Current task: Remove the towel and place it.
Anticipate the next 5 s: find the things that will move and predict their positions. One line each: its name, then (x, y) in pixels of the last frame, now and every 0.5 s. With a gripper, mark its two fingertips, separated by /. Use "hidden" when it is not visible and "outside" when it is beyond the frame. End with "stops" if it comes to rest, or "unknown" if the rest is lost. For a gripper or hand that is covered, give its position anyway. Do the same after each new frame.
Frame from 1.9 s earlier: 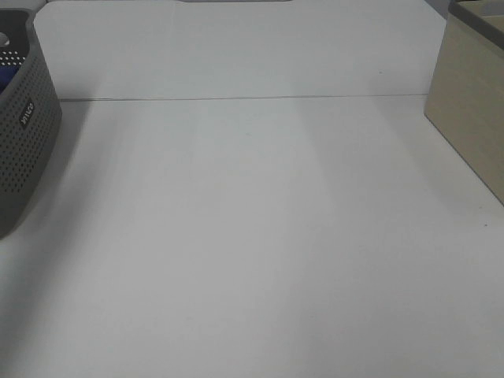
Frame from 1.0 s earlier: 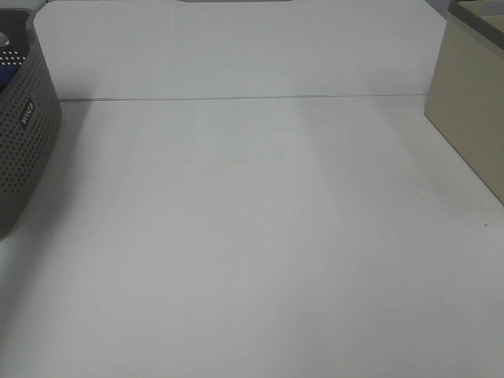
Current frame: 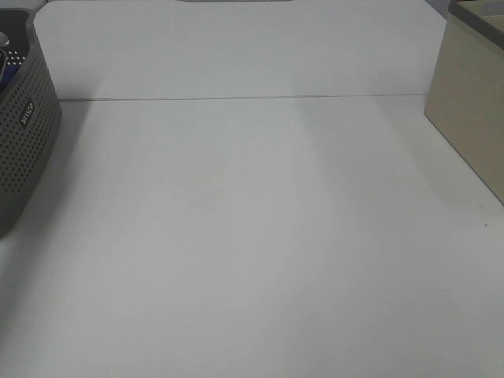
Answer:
blue towel: (6, 76) (6, 76) (6, 76) (6, 76) (6, 76) (6, 76) (8, 68) (11, 58) (43, 45) (95, 45) (125, 53)
right gripper: outside outside outside outside outside outside outside (442, 164)/(495, 125) (335, 103)/(363, 62) (231, 58)/(244, 29) (204, 37)/(220, 16)

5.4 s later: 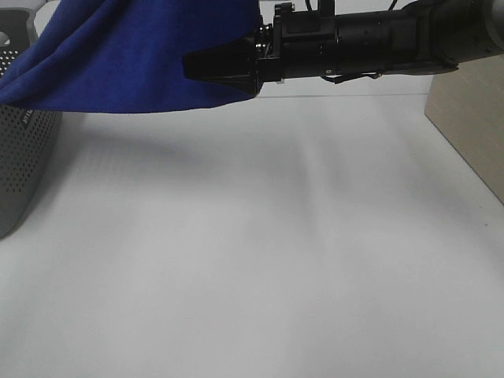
blue towel: (142, 57) (145, 60) (148, 64) (152, 66) (156, 67) (180, 54) (247, 70) (310, 88) (284, 72) (254, 70) (257, 65)
right gripper: (184, 66)/(198, 47) (192, 59)/(195, 56) (197, 68)/(200, 66) (206, 76)/(208, 73) (217, 82)/(218, 79) (272, 54)/(273, 50) (332, 6)/(332, 2) outside outside outside outside

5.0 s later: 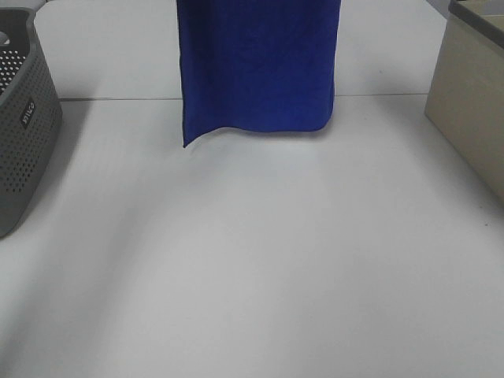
blue towel: (257, 65) (247, 54) (231, 55) (229, 57) (228, 58) (260, 54) (236, 61) (268, 70) (250, 74) (233, 80) (217, 95)

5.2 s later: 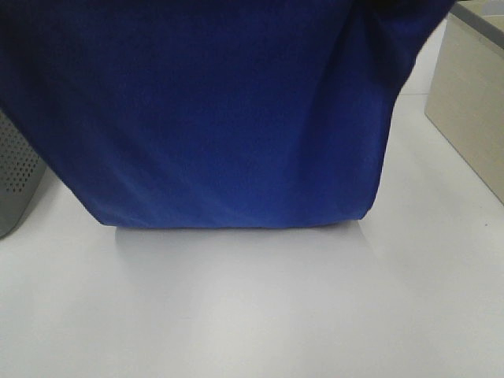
blue towel: (211, 101) (233, 222) (240, 274) stops
left gripper: outside (8, 227)/(11, 220) (16, 364)/(22, 356) outside outside outside outside outside (54, 318)/(98, 335) (59, 235)/(102, 247) (74, 135)/(113, 138)
right gripper: (380, 8)/(376, 5) (391, 198)/(385, 192) (417, 344)/(410, 339) (415, 376)/(409, 376) outside outside outside outside (404, 274)/(357, 287) (413, 202)/(367, 201) (417, 112)/(376, 95)

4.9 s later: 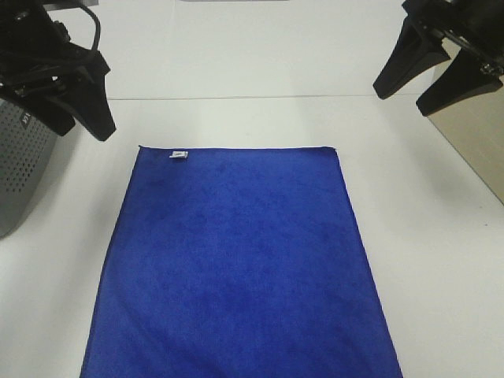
blue towel: (239, 274) (239, 274) (239, 274) (239, 274) (239, 274) (239, 274) (239, 274) (240, 274) (241, 273) (246, 270) (249, 259)
left gripper: (66, 133)/(107, 138) (94, 139)/(130, 138) (112, 144)/(145, 138) (104, 150)/(136, 143) (101, 159)/(132, 153) (106, 167)/(137, 161) (117, 166)/(148, 159) (140, 165)/(159, 161) (165, 165)/(169, 163) (167, 157)/(171, 155) (169, 131)/(174, 128)
right gripper: (423, 113)/(380, 96) (402, 108)/(365, 93) (384, 113)/(351, 101) (374, 144)/(342, 132) (367, 165)/(336, 152) (361, 169)/(331, 156) (349, 165)/(319, 154) (338, 164)/(320, 157) (328, 163)/(323, 161) (326, 152)/(322, 150) (324, 129)/(320, 126)

